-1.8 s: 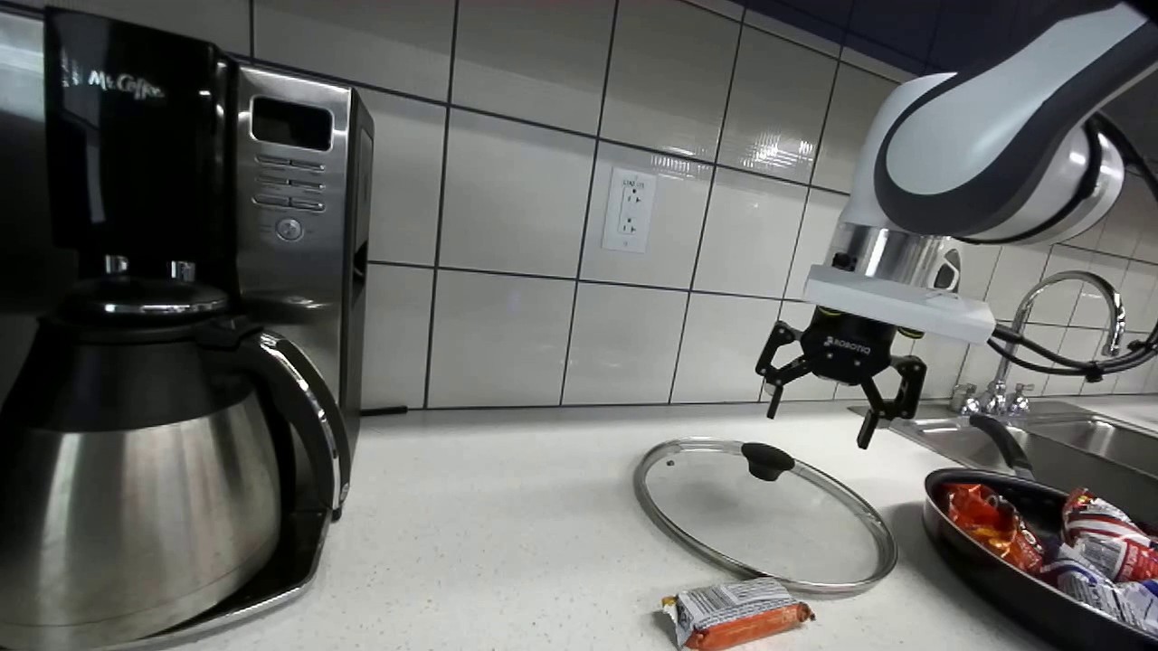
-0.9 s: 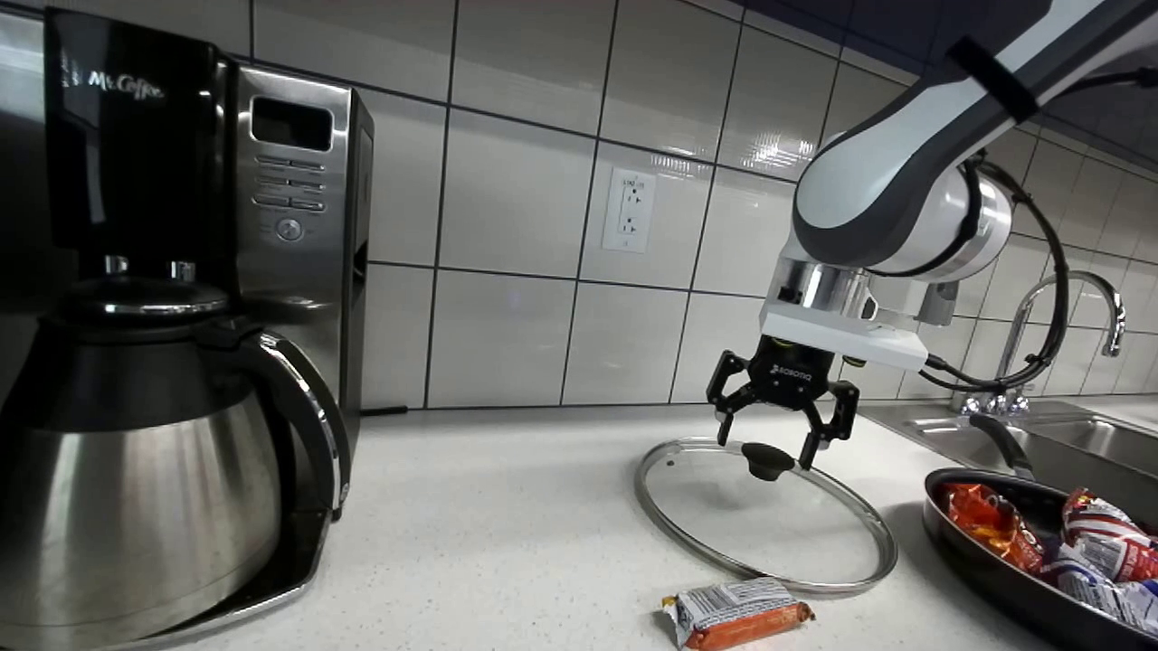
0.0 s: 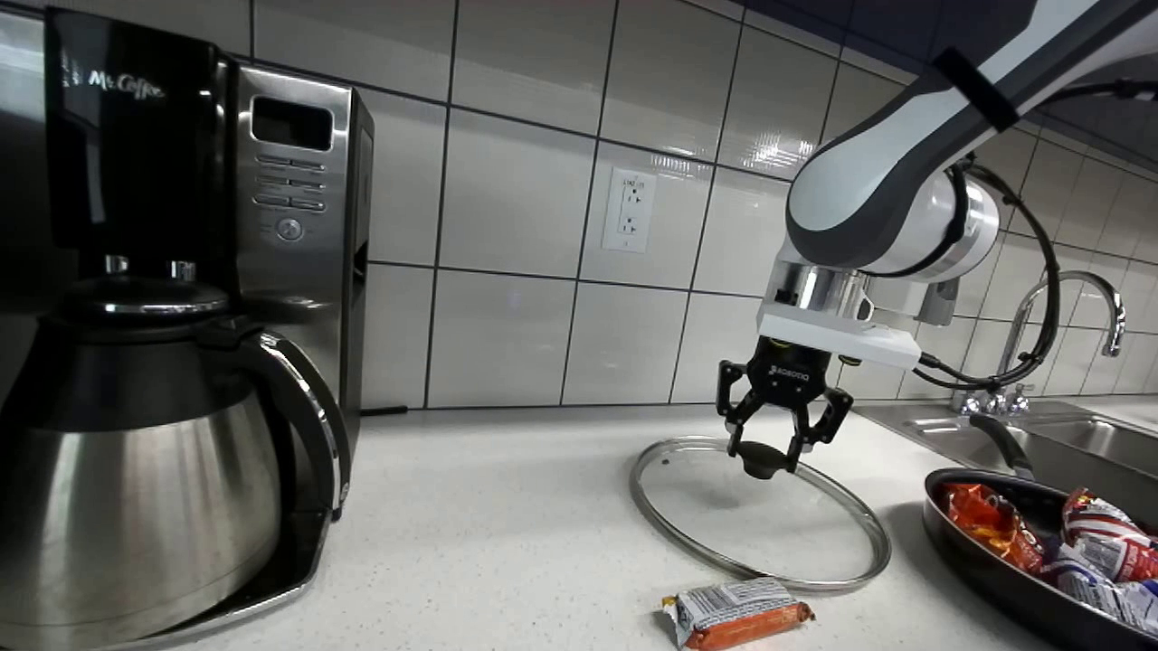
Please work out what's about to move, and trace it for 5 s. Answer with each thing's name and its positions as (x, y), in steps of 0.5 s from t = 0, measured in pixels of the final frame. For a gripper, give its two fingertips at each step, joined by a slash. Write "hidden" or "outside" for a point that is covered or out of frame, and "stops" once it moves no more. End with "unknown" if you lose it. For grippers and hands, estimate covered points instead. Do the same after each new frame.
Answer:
glass lid with black knob: (760, 510) (762, 509) (764, 494) (762, 472) (762, 453) (767, 429) (793, 427) (838, 434) (907, 443) (972, 455) (1034, 474)
gripper: (785, 469)/(734, 455) (786, 468)/(736, 454) (788, 454)/(738, 440) (785, 434)/(736, 421) (785, 416)/(736, 403) (790, 390)/(742, 378) (816, 387)/(766, 374) (860, 391)/(806, 379) (925, 393)/(866, 380) (992, 404)/(927, 389) (1056, 420)/(986, 405)

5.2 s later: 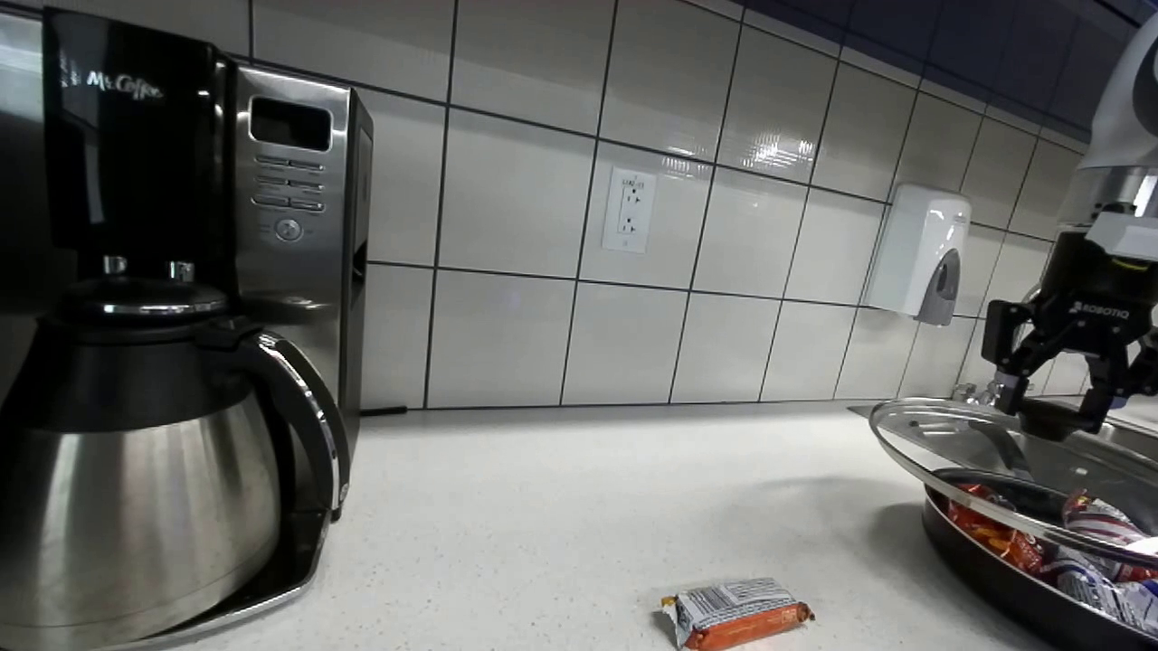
glass lid with black knob: (1059, 483) (1103, 507) (1117, 521) (1126, 533) (1127, 542) (1125, 548) stops
gripper: (1079, 428)/(1008, 413) (1123, 448)/(1051, 433) (1148, 469)/(1072, 453) (1150, 482)/(1075, 464) (1152, 496)/(1076, 477) (1150, 506)/(1074, 487) (1150, 508)/(1074, 488) (1145, 508)/(1068, 486) (1144, 508)/(1067, 486) (1150, 510)/(1063, 485) (1155, 497)/(1044, 466)

